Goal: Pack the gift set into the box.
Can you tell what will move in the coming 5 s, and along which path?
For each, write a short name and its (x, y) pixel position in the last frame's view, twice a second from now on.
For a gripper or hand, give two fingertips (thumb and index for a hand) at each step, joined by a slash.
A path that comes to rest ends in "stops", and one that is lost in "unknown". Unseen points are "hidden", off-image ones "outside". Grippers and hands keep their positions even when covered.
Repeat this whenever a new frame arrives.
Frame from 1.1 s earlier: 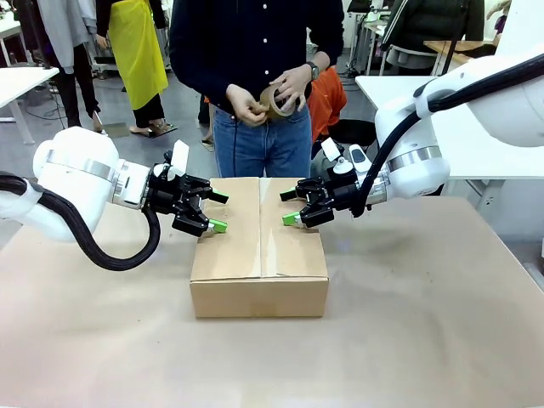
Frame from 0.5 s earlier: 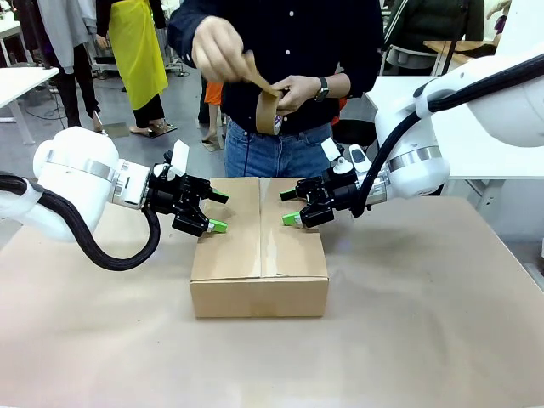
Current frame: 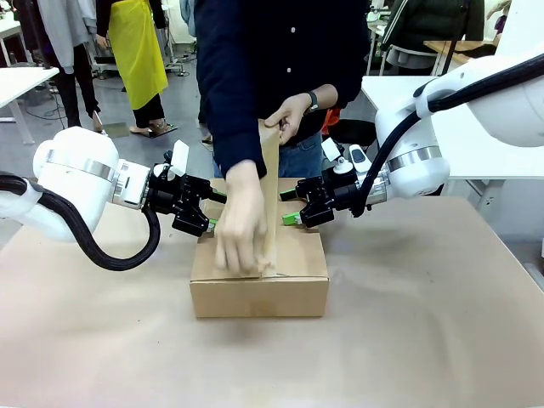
brown packing tape roll: (269, 138) (265, 146) (263, 149) (261, 150) (259, 151) hidden hidden hidden (292, 174) hidden hidden
hand on the left: (266, 262)/(252, 271) (270, 293)/(258, 307) (288, 285)/(266, 309) (299, 258)/(273, 303) (292, 218)/(272, 270) (288, 187)/(270, 233) (289, 165)/(269, 204) (266, 177)/(253, 200) (252, 184)/(244, 198) outside outside
hand on the right: (265, 123)/(280, 141) (261, 137)/(276, 155) (260, 141)/(275, 158) (257, 142)/(273, 160) (255, 143)/(271, 161) (259, 151)/(272, 167) (266, 164)/(273, 177) (279, 170)/(291, 178) (289, 175)/(303, 182) (295, 181)/(305, 191) (297, 183)/(305, 197)
robot's left gripper: (227, 230)/(228, 201) (227, 230)/(228, 201) (227, 230)/(228, 201) (227, 230)/(228, 201) (227, 230)/(228, 201) (227, 230)/(228, 201) (227, 230)/(228, 201) (227, 230)/(228, 201) (227, 230)/(229, 201) (227, 230)/(229, 201) (194, 208)/(195, 179)
robot's right gripper: (282, 199)/(283, 219) (282, 199)/(283, 219) (282, 199)/(283, 219) (282, 199)/(283, 219) (282, 199)/(283, 219) (282, 200)/(283, 220) (282, 200)/(283, 220) (282, 200)/(283, 220) (282, 199)/(283, 219) (282, 199)/(283, 219) (315, 172)/(316, 193)

